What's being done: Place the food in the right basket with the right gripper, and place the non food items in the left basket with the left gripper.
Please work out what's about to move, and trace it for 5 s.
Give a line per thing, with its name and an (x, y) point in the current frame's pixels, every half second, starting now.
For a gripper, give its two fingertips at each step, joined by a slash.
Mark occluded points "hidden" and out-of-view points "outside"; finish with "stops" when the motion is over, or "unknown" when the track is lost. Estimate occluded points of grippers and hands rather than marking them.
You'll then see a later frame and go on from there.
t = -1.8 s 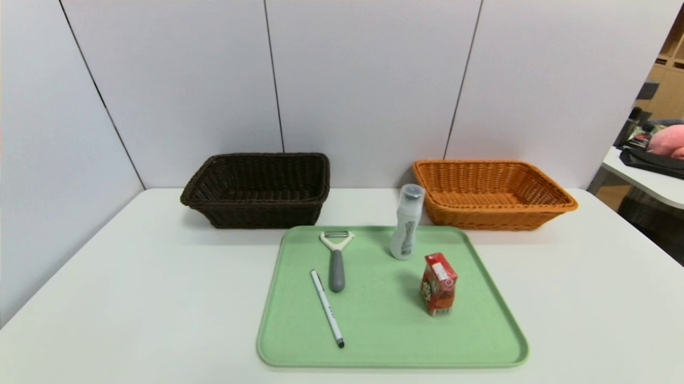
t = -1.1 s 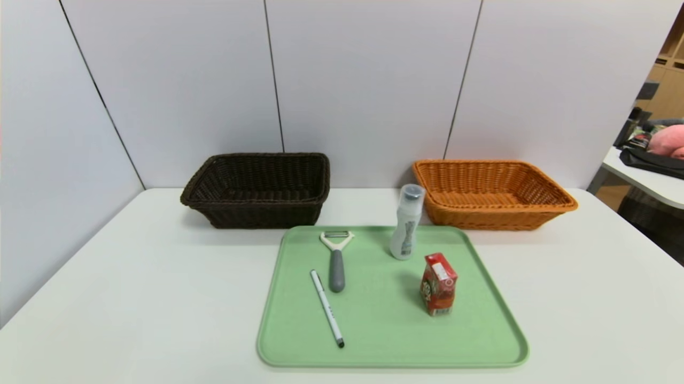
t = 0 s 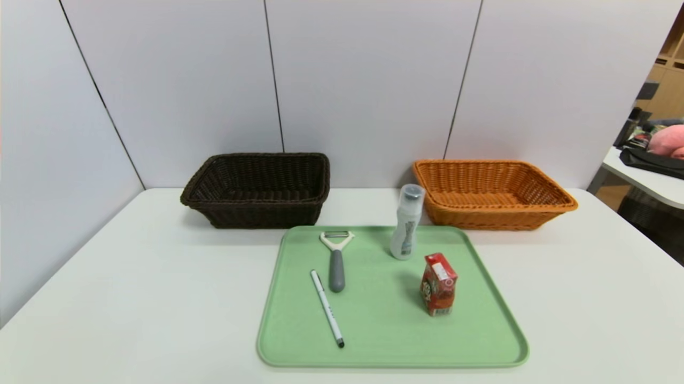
robot's left gripper: outside outside outside outside/(18, 378) outside/(7, 239) (6, 210)/(85, 217) (78, 216)/(152, 223) (108, 236)/(177, 243) (110, 238)/(179, 246) (104, 243)/(174, 250) (104, 244)/(174, 252)
robot's right gripper: outside outside outside outside outside outside (582, 233)/(632, 200) (506, 272)/(563, 242) (459, 280)/(521, 252) (447, 294)/(509, 262) (450, 294)/(513, 258)

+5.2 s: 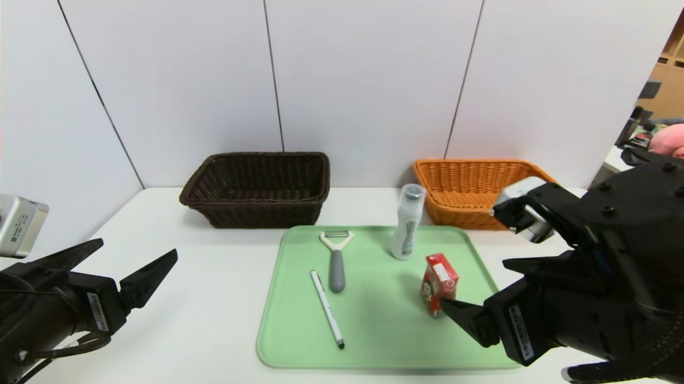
red drink carton: (438, 284) (438, 284) (438, 284) (438, 284) (438, 284) (438, 284) (439, 285) (443, 281) (473, 229) (517, 145) (502, 107)
robot's right gripper: (446, 291)/(510, 257) (441, 310)/(510, 282) (422, 292)/(488, 271) (426, 286)/(487, 268) (411, 285)/(468, 268) (407, 286)/(462, 269) (431, 283)/(451, 277) (443, 279)/(453, 276) (468, 246)/(480, 242) (524, 139)/(537, 136) (504, 105)/(516, 102)

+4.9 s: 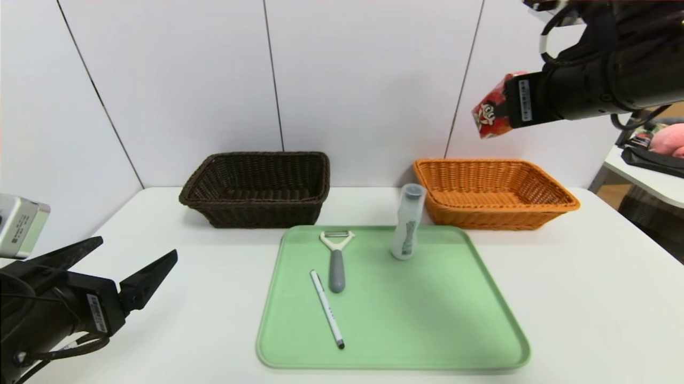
red drink carton: (502, 106) (496, 116) (489, 152) (483, 171) (479, 182) (476, 186) stops
robot's right gripper: (507, 105)/(520, 103) (499, 114)/(509, 111) (495, 152)/(503, 151) (485, 170)/(494, 169) (482, 180)/(491, 179) (478, 188)/(487, 187) (470, 189)/(501, 184) (479, 182)/(524, 172) (515, 153)/(575, 137) (553, 183)/(619, 158) (567, 242)/(629, 210)

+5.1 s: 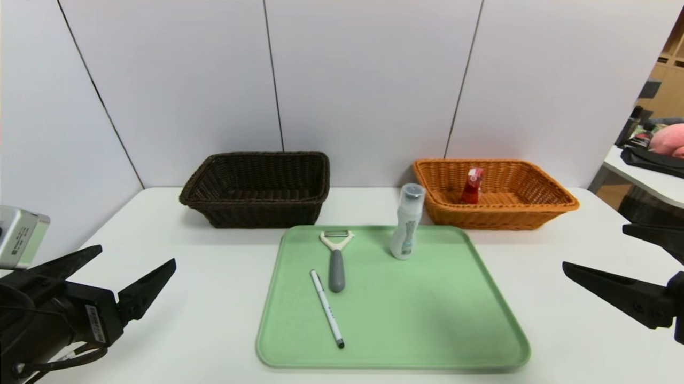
robot's left gripper: (103, 252)/(173, 263) (128, 257)/(194, 270) (163, 259)/(226, 274) (252, 241)/(313, 262) (321, 237)/(383, 259) (351, 234)/(412, 251) (381, 224)/(441, 239) (396, 226)/(454, 240) (392, 221)/(447, 233) (384, 212)/(435, 221) (393, 216)/(426, 221)
robot's right gripper: (572, 256)/(634, 223) (577, 281)/(638, 246) (564, 303)/(621, 262) (565, 316)/(622, 274) (566, 314)/(624, 273) (566, 315)/(623, 274) (564, 318)/(621, 276) (563, 318)/(620, 277) stops

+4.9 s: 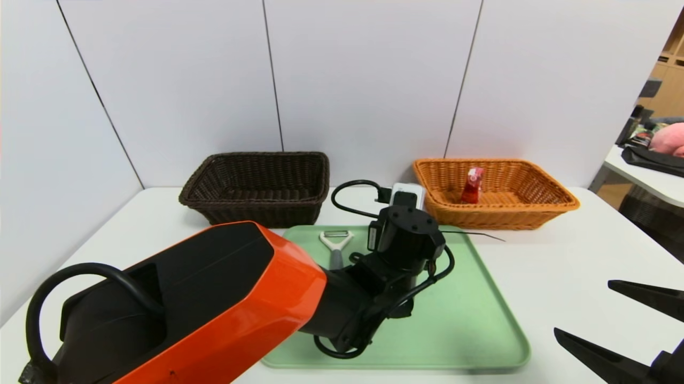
white plastic bottle: (407, 222) (406, 216) (405, 210) (384, 176) (346, 149) (283, 133) (237, 124) (234, 137) (232, 150) (234, 160) (241, 165)
robot's left gripper: (391, 215)/(428, 222) (402, 217)/(417, 220) (400, 212)/(416, 215) (398, 187)/(416, 190) (343, 142)/(361, 145) (275, 111)/(290, 116) (240, 123)/(252, 131) (226, 129)/(234, 141) (232, 143)/(237, 156) (239, 159)/(242, 171) (244, 168)/(246, 179)
robot's right gripper: (562, 322)/(618, 280) (561, 324)/(618, 282) (561, 327)/(617, 285) (560, 329)/(616, 287) (559, 329)/(615, 287) (559, 331)/(615, 289) (558, 335)/(613, 293) (559, 335)/(614, 294) (559, 336)/(614, 294) (558, 340)/(614, 298) (559, 344)/(614, 302)

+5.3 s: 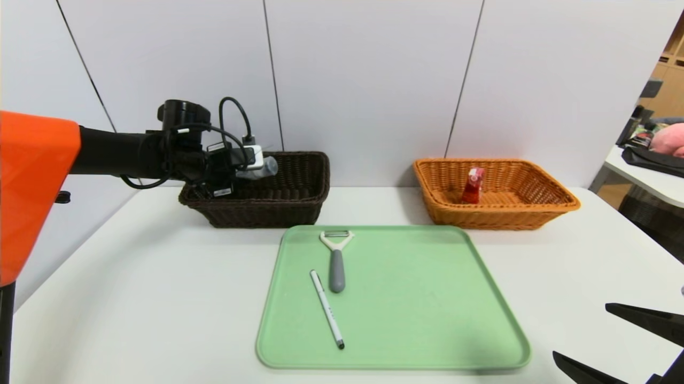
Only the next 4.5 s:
white plastic bottle: (245, 169) (254, 188) stops
robot's left gripper: (248, 169)/(249, 181) (249, 159)/(253, 186) (243, 133)/(250, 169) (227, 88)/(245, 134) (227, 59)/(267, 109) (217, 75)/(280, 104) (252, 136)/(320, 145) (271, 189)/(336, 190) (294, 219)/(354, 219) (309, 241)/(363, 242)
robot's right gripper: (560, 345)/(615, 303) (560, 346)/(615, 305) (560, 347)/(615, 305) (563, 348)/(618, 306) (568, 349)/(623, 306) (575, 350)/(629, 307) stops

